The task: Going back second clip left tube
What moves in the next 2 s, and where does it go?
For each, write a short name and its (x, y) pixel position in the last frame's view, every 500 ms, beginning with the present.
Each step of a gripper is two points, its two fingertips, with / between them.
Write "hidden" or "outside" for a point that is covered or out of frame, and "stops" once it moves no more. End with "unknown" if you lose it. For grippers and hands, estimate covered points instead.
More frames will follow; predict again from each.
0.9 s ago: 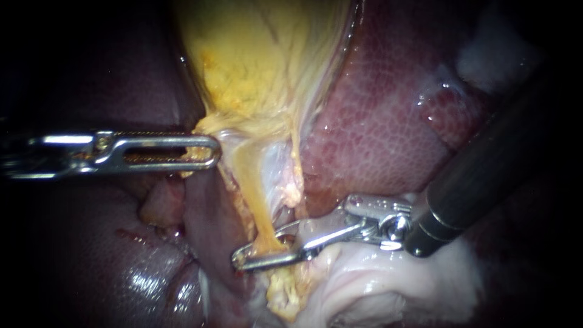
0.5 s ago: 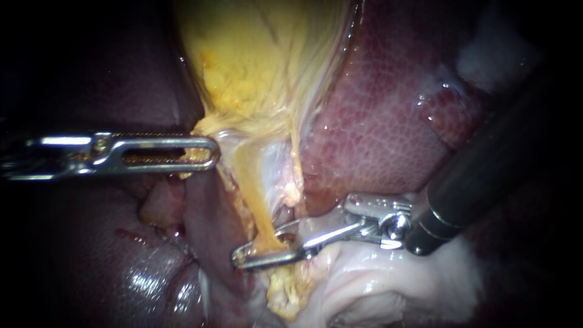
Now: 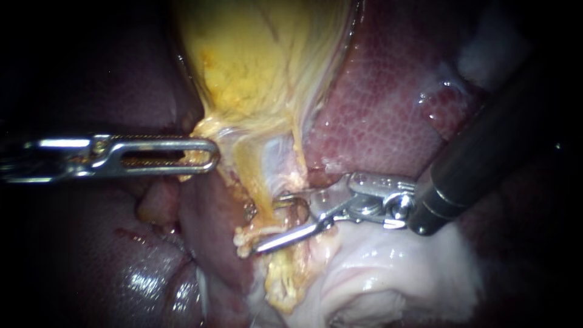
white surgical clip: (260, 233) (261, 240) (266, 239) (279, 243) (282, 244)
yellow gallbladder with duct: (263, 87) (264, 88) (266, 88) (282, 89) (287, 89)
left gripper: (219, 155)/(215, 159) (217, 156)/(213, 159) (224, 158)/(220, 161) (270, 169)/(266, 173) (280, 169)/(275, 173)
right gripper: (270, 200)/(253, 250) (299, 197)/(308, 245) (354, 154)/(363, 210) (356, 157)/(365, 213) (358, 159)/(367, 215)

